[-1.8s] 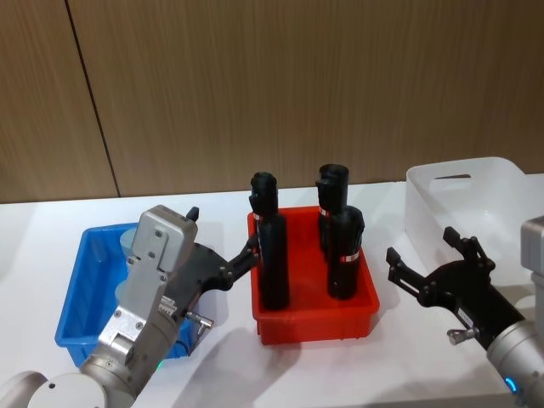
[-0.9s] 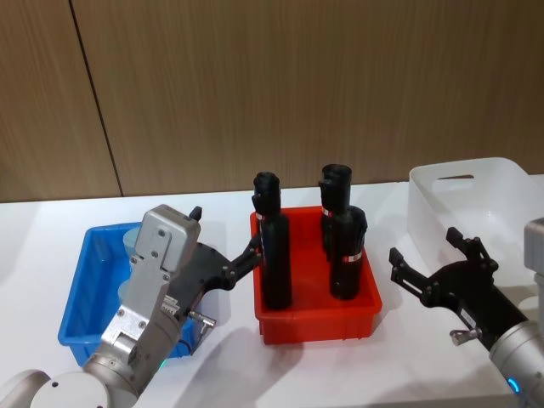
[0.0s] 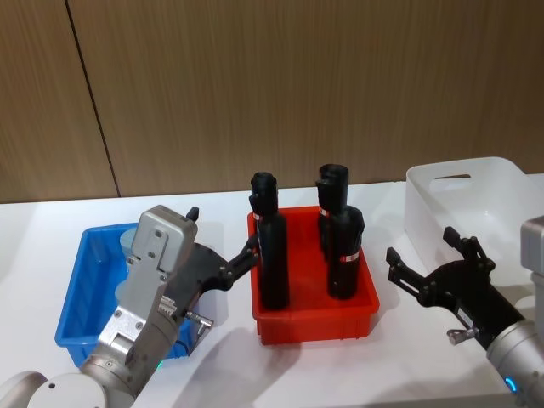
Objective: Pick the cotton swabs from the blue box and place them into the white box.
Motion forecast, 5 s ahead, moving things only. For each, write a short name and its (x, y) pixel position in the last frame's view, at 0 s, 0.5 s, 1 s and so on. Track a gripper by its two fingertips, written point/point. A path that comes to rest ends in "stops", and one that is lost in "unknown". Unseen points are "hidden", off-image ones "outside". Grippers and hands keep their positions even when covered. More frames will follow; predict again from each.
cotton swab jar with blue lid: (136, 303) (136, 303) hidden hidden (136, 303) (136, 303) (136, 303) (136, 303) (136, 303) (139, 296) (145, 285)
robot's left gripper: (196, 217)/(251, 242) (196, 217)/(251, 242) (193, 222)/(248, 246) (166, 237)/(223, 255) (129, 255)/(187, 265) (113, 264)/(168, 270) (110, 267)/(162, 271) (111, 275)/(161, 277) (121, 284)/(168, 287) (133, 290)/(171, 292) (131, 280)/(164, 284)

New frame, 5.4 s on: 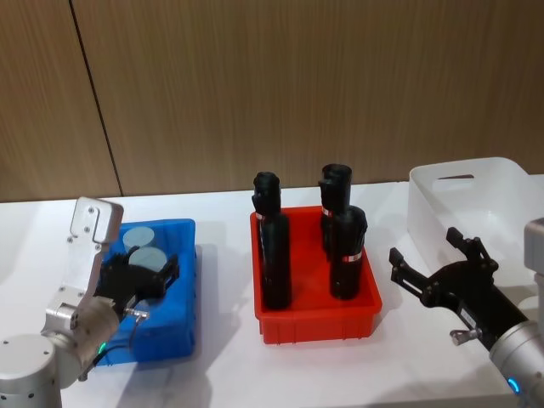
cotton swab jar with blue lid: (150, 275) (184, 250) (240, 230) (275, 221) (305, 212) (308, 209) stops
robot's left gripper: (136, 257)/(170, 265) (174, 228)/(208, 238) (232, 205)/(264, 218) (284, 191)/(315, 207) (303, 184)/(333, 201) (307, 180)/(336, 198) stops
robot's right gripper: (391, 251)/(445, 231) (391, 251)/(445, 231) (391, 251)/(445, 231) (391, 251)/(445, 231) (391, 251)/(445, 231) (391, 251)/(445, 231) (380, 253)/(432, 231) (359, 254)/(406, 232) (342, 246)/(385, 226) (322, 240)/(364, 219) (304, 236)/(346, 213)

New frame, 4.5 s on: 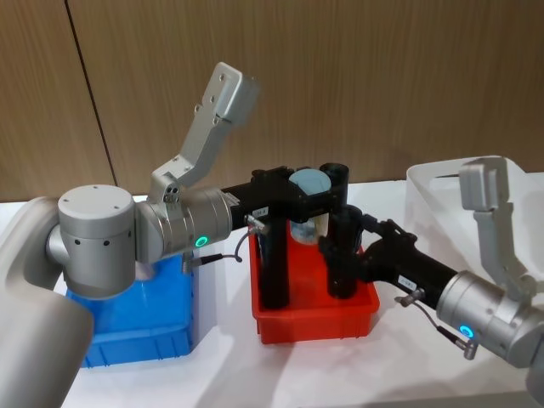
cotton swab jar with blue lid: (309, 207) (311, 206) (312, 206) (311, 206) (309, 205) (310, 203) (312, 197) (317, 195) (333, 198) (367, 197) (414, 187)
robot's right gripper: (322, 240)/(364, 219) (304, 236)/(346, 213) (297, 231)/(338, 207) (293, 228)/(334, 205) (290, 225)/(329, 203) (289, 221)/(317, 205) (288, 214)/(315, 198) (289, 210)/(316, 195) (306, 214)/(334, 201) (341, 210)/(369, 200) (393, 196)/(422, 188)

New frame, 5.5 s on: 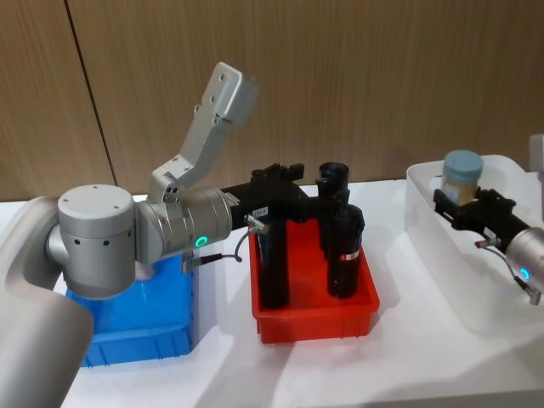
cotton swab jar with blue lid: (460, 182) (481, 224) (503, 260) (517, 263) stops
robot's left gripper: (301, 175)/(344, 200) (301, 175)/(344, 200) (301, 175)/(344, 200) (301, 175)/(344, 200) (301, 175)/(344, 200) (301, 175)/(344, 200) (295, 178)/(338, 204) (260, 191)/(306, 218) (226, 204)/(277, 231) (199, 216)/(254, 241) (196, 217)/(251, 242)
robot's right gripper: (437, 192)/(468, 186) (459, 197)/(489, 192) (460, 198)/(504, 192) (465, 192)/(511, 185) (470, 182)/(517, 175) (474, 170)/(524, 163) (470, 172)/(521, 165) (442, 200)/(494, 188) (412, 229)/(466, 212) (392, 250)/(446, 230) (391, 251)/(446, 231)

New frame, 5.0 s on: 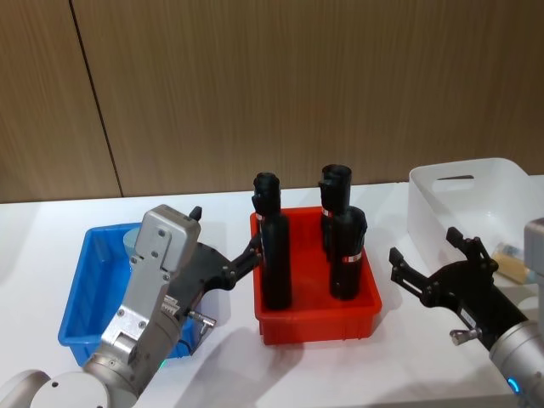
robot's right gripper: (391, 251)/(446, 231) (391, 251)/(445, 231) (383, 249)/(434, 229) (371, 240)/(416, 221) (357, 230)/(397, 211) (342, 227)/(380, 208) (329, 230)/(366, 210) (322, 229)/(358, 210) (319, 229)/(354, 209) (315, 226)/(345, 210) (320, 216)/(336, 207)

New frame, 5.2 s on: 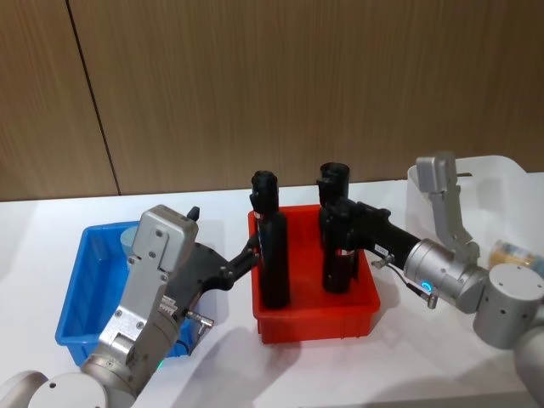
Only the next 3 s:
black roll with red and white label: (340, 246) (349, 216) (397, 175) (460, 169) (503, 184) (519, 229) (534, 275)
robot's right gripper: (322, 210)/(337, 201) (336, 178)/(349, 171) (384, 134)/(400, 127) (456, 110)/(475, 103) (489, 119)/(526, 108) (491, 125)/outside (494, 125)/outside

